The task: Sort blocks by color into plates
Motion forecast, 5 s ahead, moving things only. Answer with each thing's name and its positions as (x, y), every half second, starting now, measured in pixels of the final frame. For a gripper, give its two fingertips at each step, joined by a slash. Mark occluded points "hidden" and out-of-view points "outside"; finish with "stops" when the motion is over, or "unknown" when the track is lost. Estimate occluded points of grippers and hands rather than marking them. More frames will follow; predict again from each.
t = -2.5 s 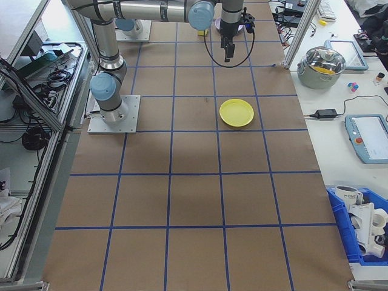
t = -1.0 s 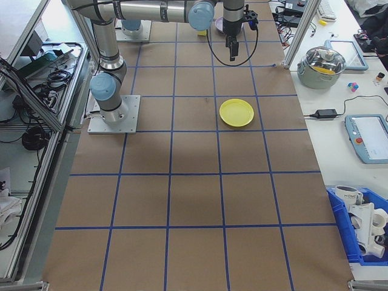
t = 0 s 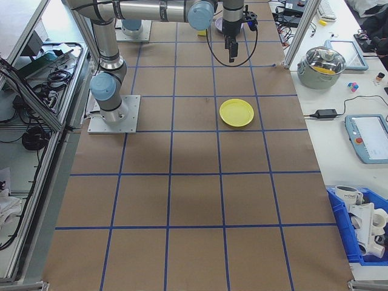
robot's left gripper: (212, 8)/(213, 16) (211, 11)/(211, 19) (208, 10)/(208, 18) (205, 9)/(205, 16) (207, 4)/(207, 11) (210, 3)/(207, 9) (208, 10)/(204, 16) (208, 12)/(204, 18) (209, 15)/(205, 21) (206, 20)/(205, 23) (205, 21)/(205, 21)

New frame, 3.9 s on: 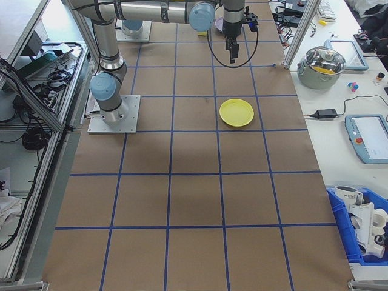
robot's left gripper: (209, 15)/(205, 21) (207, 20)/(205, 23) (205, 21)/(205, 21) (203, 17)/(203, 18) (214, 6)/(214, 6) (223, 12)/(223, 13) (227, 15)/(228, 20) (230, 15)/(232, 22) (231, 10)/(233, 18) (225, 9)/(223, 16) (214, 18)/(209, 23)

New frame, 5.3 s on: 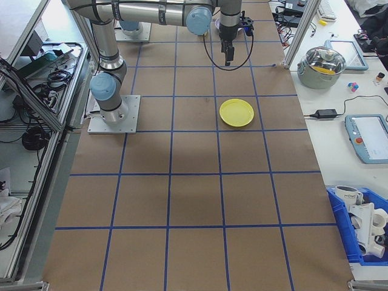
yellow block: hidden hidden hidden hidden hidden (204, 43) (201, 56) (199, 68) (198, 74) stops
robot's left gripper: (210, 20)/(207, 25) (207, 25)/(205, 30) (204, 30)/(202, 34) (202, 33)/(202, 33) (203, 30)/(203, 30) (204, 47)/(204, 47) (199, 69)/(199, 69) (198, 75)/(198, 76) (197, 72)/(198, 80) (203, 73)/(204, 80) (207, 65)/(208, 72)

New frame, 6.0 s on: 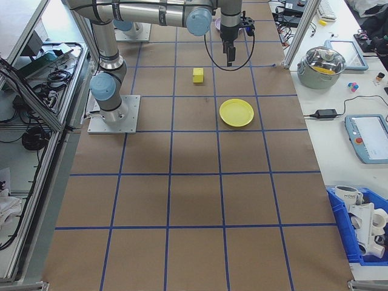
robot's left gripper: (213, 10)/(214, 17) outside outside outside outside outside stops
robot's right gripper: (226, 53)/(229, 65) (224, 52)/(227, 64) (222, 51)/(226, 64) (221, 51)/(226, 63) (220, 54)/(224, 66) (213, 59)/(216, 70) (204, 62)/(206, 73) (199, 62)/(201, 73) (196, 66)/(198, 76) (198, 69)/(200, 79) (198, 76)/(198, 76)

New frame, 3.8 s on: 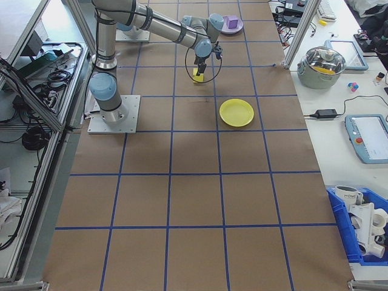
yellow block: (198, 75) (198, 75) (198, 76) (202, 75) (214, 71) (226, 70) (236, 85) (241, 97) (240, 103) (240, 107) (241, 109)
robot's right gripper: (196, 65)/(198, 75) (197, 68)/(199, 79) (198, 76)/(198, 77) (200, 75)/(200, 75) (210, 67)/(210, 67) (227, 69)/(227, 69) (242, 85)/(242, 85) (242, 97)/(242, 97) (237, 98)/(240, 104) (235, 95)/(243, 107) (239, 90)/(246, 101)

